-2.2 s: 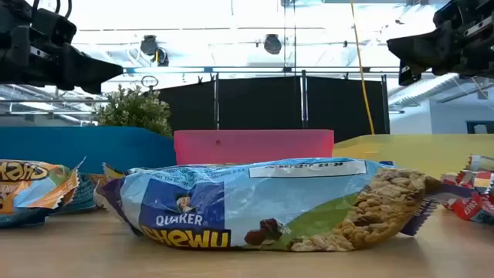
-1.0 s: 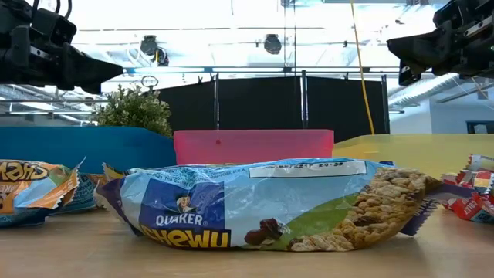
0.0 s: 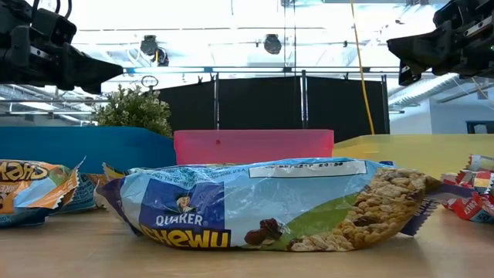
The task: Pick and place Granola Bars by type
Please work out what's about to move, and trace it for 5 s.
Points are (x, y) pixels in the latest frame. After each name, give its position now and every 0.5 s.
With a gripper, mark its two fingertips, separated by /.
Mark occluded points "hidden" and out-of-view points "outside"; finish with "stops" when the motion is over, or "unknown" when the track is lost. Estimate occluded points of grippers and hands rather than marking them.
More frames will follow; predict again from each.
robot's left gripper: (122, 71)/(121, 70) (122, 71)/(121, 70) (122, 70)/(121, 70) (122, 71)/(121, 70) (122, 70)/(121, 70) (121, 67)/(120, 66) (117, 43)/(116, 42) (42, 5)/(41, 3) outside outside outside

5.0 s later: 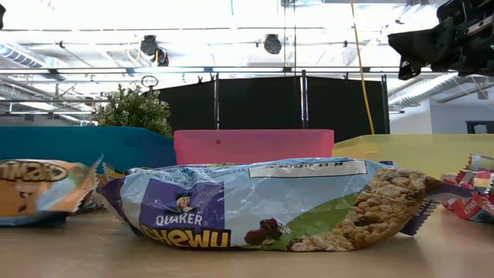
robot's left gripper: outside outside outside outside (60, 3)/(57, 2) (83, 127)/(83, 127) (88, 179)/(87, 179) (115, 125)/(96, 122) (115, 40)/(114, 37) (111, 43)/(111, 43) (115, 65)/(115, 65)
robot's right gripper: (389, 54)/(389, 54) (389, 48)/(389, 48) (390, 44)/(390, 44) (390, 42)/(390, 42) (390, 42)/(390, 42) (390, 41)/(390, 41) (390, 43)/(390, 43) (389, 45)/(389, 45) (389, 45)/(389, 45) (389, 46)/(389, 46) (381, 69)/(381, 69)

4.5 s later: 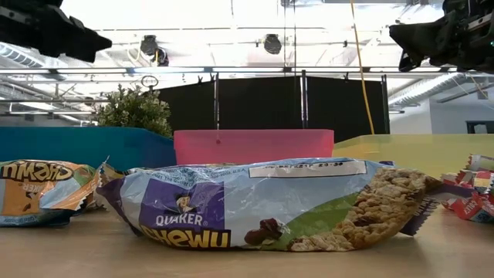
robot's left gripper: (111, 43)/(111, 43) (115, 65)/(115, 65) (115, 77)/(113, 76) (119, 61)/(116, 60) (122, 59)/(120, 57) (122, 62)/(120, 61) (122, 67)/(120, 66) stops
robot's right gripper: (389, 46)/(389, 46) (381, 69)/(381, 69) (369, 50)/(369, 50) (354, 21)/(354, 21) outside outside outside outside outside outside (416, 11)/(412, 14)

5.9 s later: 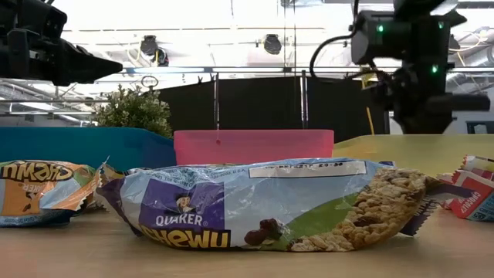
orange Chewy granola bar: (42, 193) (42, 193) (42, 193) (42, 193) (42, 193) (42, 193) (42, 193) (42, 193) (42, 193) (29, 185) (13, 174)
robot's left gripper: (122, 67)/(120, 67) (122, 67)/(120, 67) (122, 67)/(120, 67) (122, 67)/(120, 67) (122, 69)/(120, 69) (122, 69)/(121, 68) (142, 41)/(141, 40) (119, 30)/(113, 27) (35, 120)/outside (37, 208)/outside outside
robot's right gripper: (420, 161)/(417, 160) (424, 169)/(421, 168) (430, 164)/(421, 162) (385, 54)/(384, 56) (395, 15)/(395, 15) (389, 48)/(389, 48) (384, 69)/(384, 69) (382, 54)/(382, 54) stops

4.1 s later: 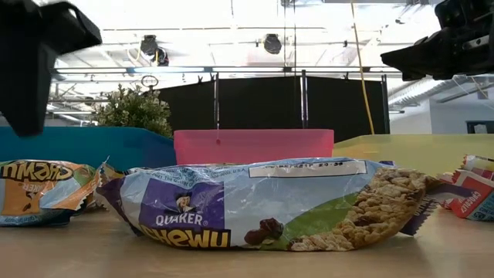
orange Chewy granola bar: (42, 193) (26, 183) (9, 172) hidden hidden (113, 95) (134, 137) hidden hidden hidden hidden
robot's left gripper: (34, 136)/outside (32, 215)/outside outside outside outside (133, 87)/(132, 86) (137, 159)/(136, 159) (159, 123)/(147, 121) (124, 40)/(121, 38) (91, 49)/(91, 49) (95, 68)/(90, 67)

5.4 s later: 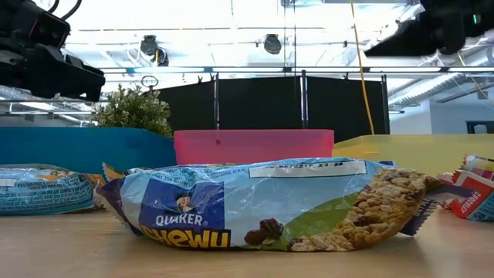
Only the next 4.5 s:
red and blue granola bar: (475, 197) (475, 197) (476, 197) (477, 197) (478, 194) (480, 185) stops
red and blue granola bar: (477, 174) (477, 174) (478, 173) (478, 173) (482, 171) (490, 164) hidden hidden (432, 59) (445, 128)
robot's left gripper: (102, 81)/(101, 81) (104, 80)/(100, 79) (105, 68)/(103, 68) (104, 70)/(103, 70) (106, 72)/(101, 72) (106, 72)/(101, 71) (106, 71)/(101, 71) (108, 72)/(103, 72) stops
robot's right gripper: (365, 51)/(365, 51) (365, 20)/(365, 20) outside outside outside outside outside outside (392, 38)/(390, 40) (406, 124)/(404, 125)

